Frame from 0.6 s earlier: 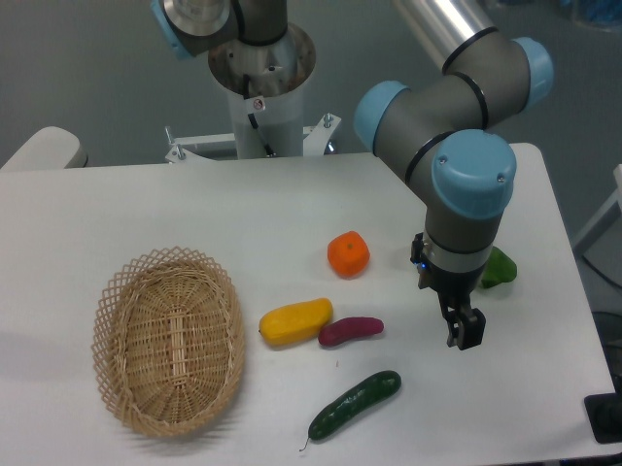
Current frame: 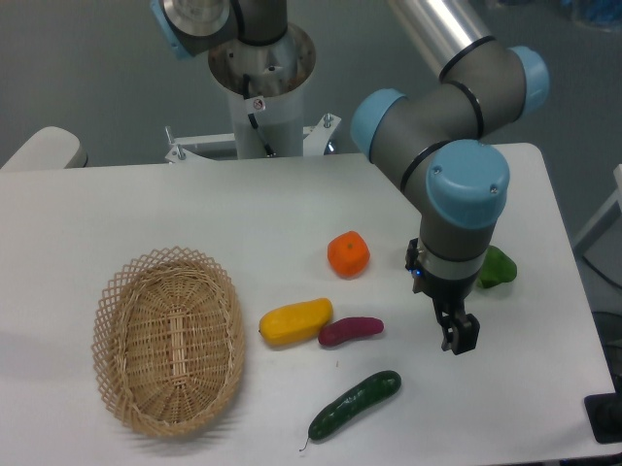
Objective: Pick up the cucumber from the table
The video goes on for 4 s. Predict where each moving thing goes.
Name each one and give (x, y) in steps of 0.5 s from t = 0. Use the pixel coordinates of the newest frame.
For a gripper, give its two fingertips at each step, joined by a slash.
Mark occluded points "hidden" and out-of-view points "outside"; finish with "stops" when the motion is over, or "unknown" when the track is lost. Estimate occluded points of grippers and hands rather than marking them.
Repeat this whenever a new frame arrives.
dark green cucumber: (355, 405) (355, 405) (355, 405) (355, 405) (355, 405) (359, 407) (326, 377) (264, 340) (236, 330)
gripper: (448, 344)/(422, 292) (400, 376)/(367, 327) (372, 405)/(333, 363) (376, 417)/(339, 377) (378, 414)/(345, 380) (366, 403)/(361, 397) (333, 371)/(328, 365) (261, 332)/(257, 325) (241, 325)/(236, 318)

